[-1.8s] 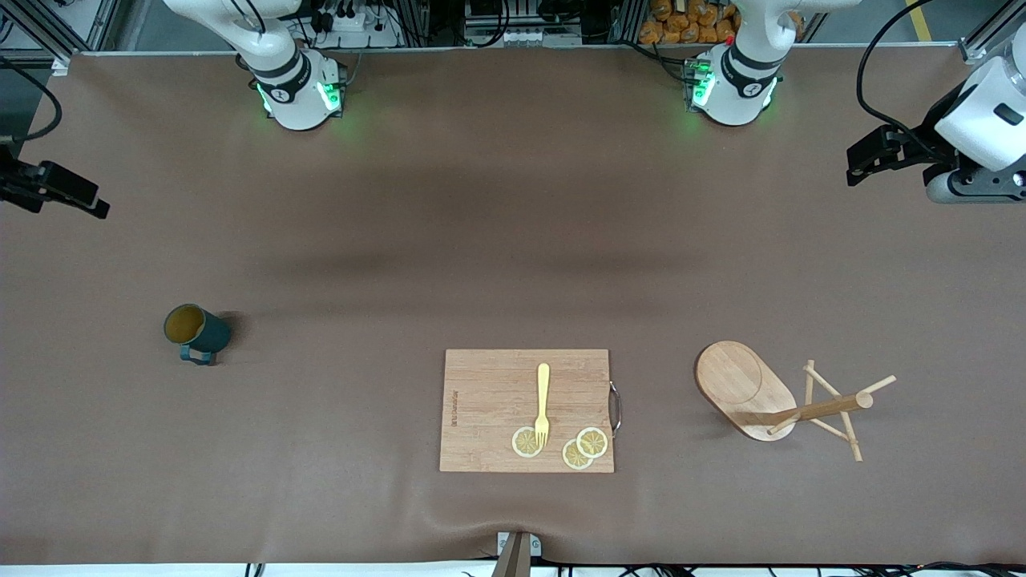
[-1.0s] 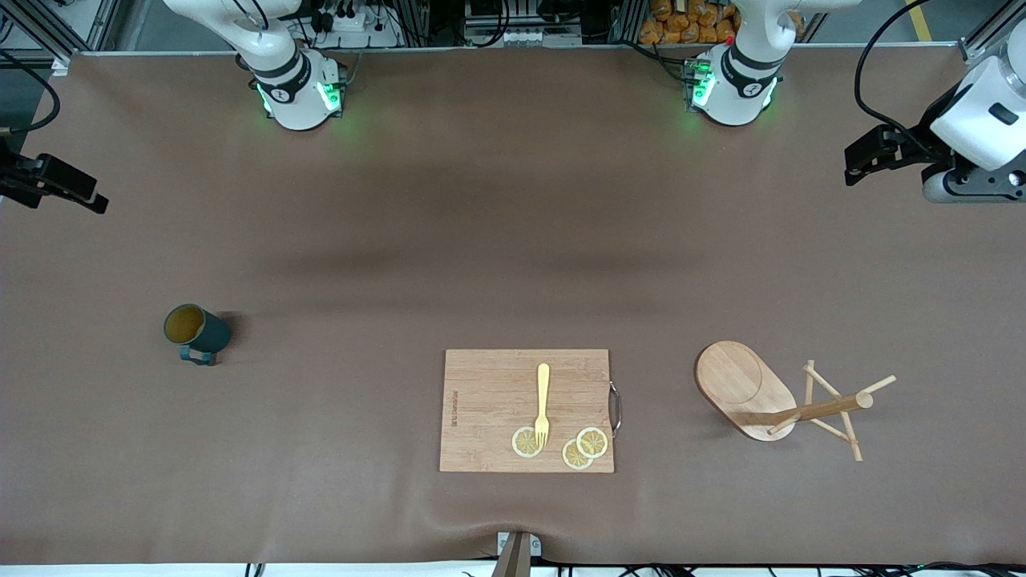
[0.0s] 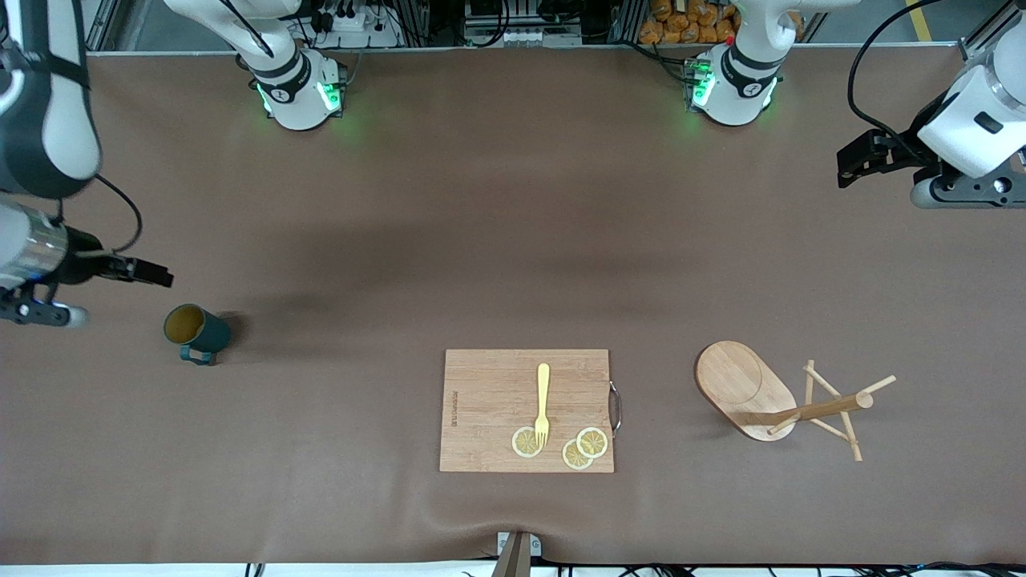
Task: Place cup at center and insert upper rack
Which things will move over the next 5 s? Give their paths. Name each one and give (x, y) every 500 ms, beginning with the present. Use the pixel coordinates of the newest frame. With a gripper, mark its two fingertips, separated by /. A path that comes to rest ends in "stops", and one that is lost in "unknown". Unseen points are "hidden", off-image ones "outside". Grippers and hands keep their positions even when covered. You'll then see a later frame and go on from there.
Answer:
dark teal mug: (197, 332) (197, 332) (197, 332) (197, 332) (197, 332) (199, 330) (207, 326) (242, 316) (313, 295) (383, 265) (437, 241)
robot's left gripper: (842, 183)/(912, 183) (858, 185)/(928, 183) (856, 185)/(925, 183) (857, 185)/(926, 183) (847, 185)/(916, 184) (784, 170)/(852, 174) (736, 182)/(801, 178) (748, 203)/(810, 197) (722, 249)/(781, 246) (680, 258)/(737, 258) (675, 261)/(731, 262)
robot's right gripper: (117, 274)/(168, 281) (143, 304)/(188, 309) (160, 311)/(197, 314) (179, 319)/(211, 321) (194, 319)/(215, 321) (205, 323)/(208, 323) (210, 321)/(211, 321) (244, 314)/(245, 314) (320, 299)/(322, 300) (395, 271)/(396, 272) (458, 246)/(459, 247)

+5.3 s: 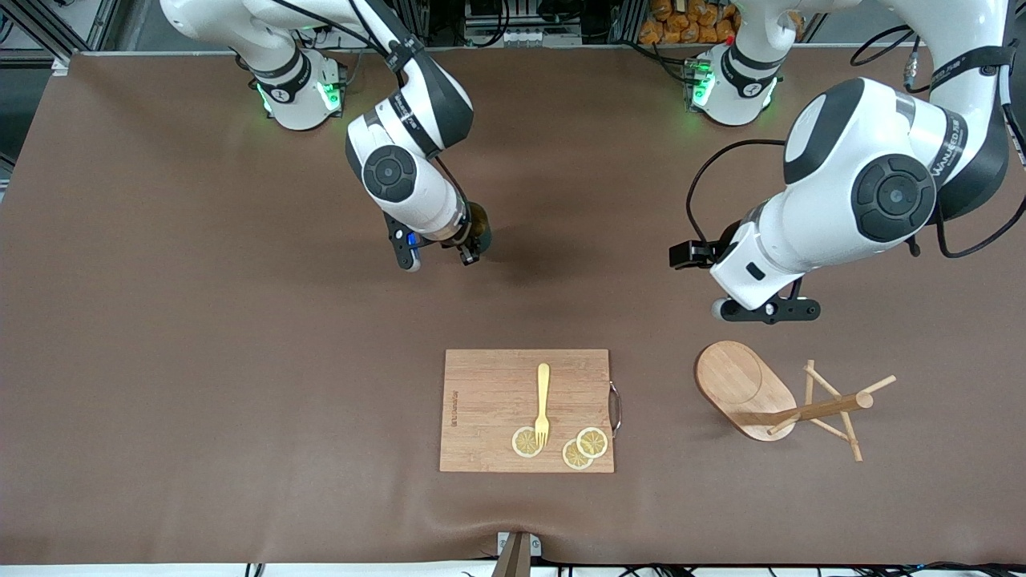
dark teal mug: (470, 229) (499, 221) (517, 221) (522, 221) (525, 221) (526, 221) (526, 221) (526, 221) hidden hidden (526, 221)
robot's left gripper: (678, 264)/(733, 263) (676, 265)/(731, 265) (676, 266)/(731, 266) (672, 265)/(728, 265) (672, 265)/(727, 265) (672, 265)/(727, 265) (664, 272)/(717, 264) (628, 272)/(679, 259) (554, 264)/(602, 246) (508, 244)/(551, 221) (489, 239)/(527, 211)
robot's right gripper: (474, 241)/(475, 243) (506, 231)/(506, 233) (525, 235)/(525, 236) (529, 233)/(529, 234) (532, 231)/(532, 233) (526, 221)/(532, 248) (505, 216)/(512, 255) (452, 222)/(467, 265) (343, 254)/(368, 295) (223, 262)/(260, 294) (141, 259)/(188, 277)

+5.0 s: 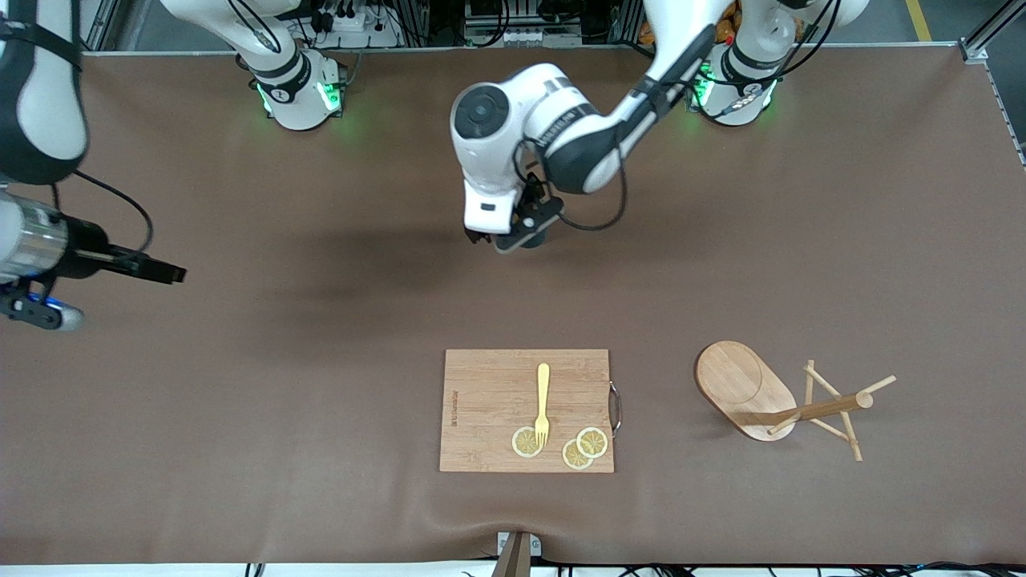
robot's left gripper: (488, 237)/(526, 210) (458, 213)/(497, 192) (448, 208)/(486, 191) (450, 218)/(487, 202) (461, 229)/(496, 211) (473, 235)/(506, 214) (471, 238)/(506, 220) (476, 242)/(511, 224) (477, 246)/(513, 228) (485, 251)/(514, 236) (500, 248)/(502, 247)
robot's right gripper: (135, 258)/(183, 275) (61, 244)/(117, 248) (52, 208)/(111, 210) (49, 207)/(111, 208) (41, 206)/(106, 206) (35, 209)/(101, 209) (28, 208)/(94, 209) stops

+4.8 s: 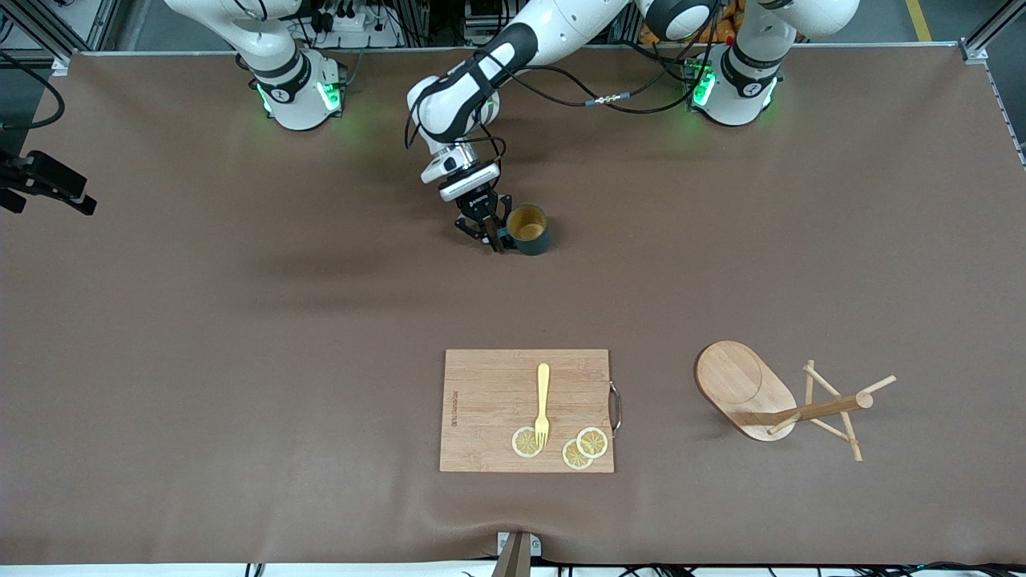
dark teal mug: (526, 231) (532, 239) (539, 247) (577, 256) (628, 265) (662, 268) hidden hidden (731, 273) (742, 292) (753, 310)
robot's left gripper: (496, 250)/(507, 244) (497, 249)/(500, 248) (510, 271)/(512, 270) (534, 281)/(536, 279) (586, 291)/(588, 289) (615, 283)/(618, 281) (647, 281)/(649, 279) (685, 289)/(687, 287) (716, 302)/(717, 300) (735, 320)/(736, 318) (744, 337)/(744, 334)

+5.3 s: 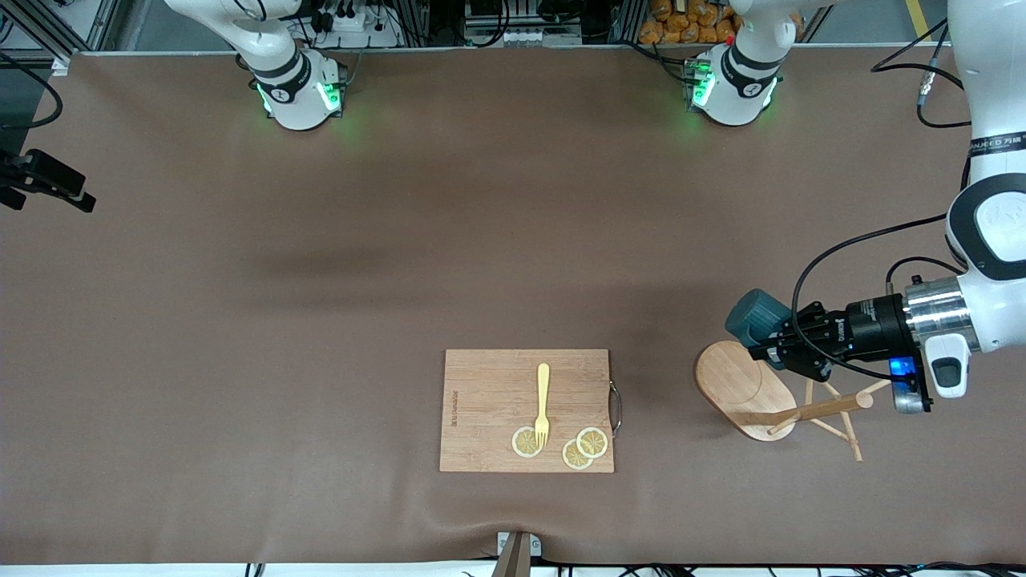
dark teal mug: (760, 322) (773, 338) (791, 350) (806, 356) (810, 360) (797, 371) (814, 361) (810, 372) (805, 377) stops
robot's left gripper: (751, 354)/(752, 352) (770, 374)/(770, 372) (794, 385)/(794, 383) (808, 389)/(807, 386) (811, 391)/(810, 388) (812, 396)/(810, 387) (835, 415)/(823, 374) (851, 412)/(839, 371) (850, 390)/(857, 355) (826, 357)/(858, 331) (812, 313)/(861, 297)

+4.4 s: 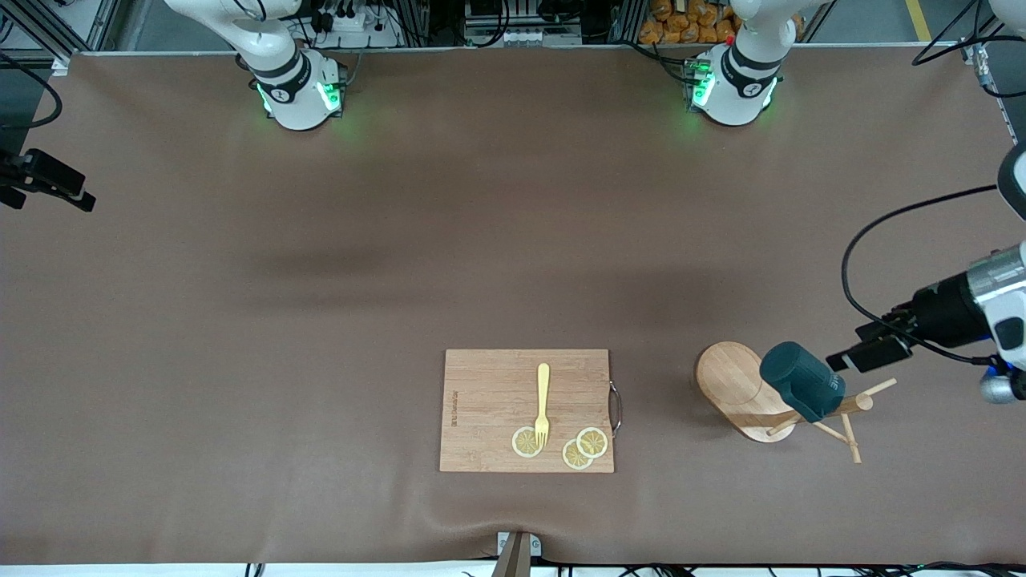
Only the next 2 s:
robot's left gripper: (833, 366)/(859, 337) (816, 324)/(861, 305) (794, 277)/(852, 265) (804, 224)/(872, 221) (843, 170)/(917, 174)

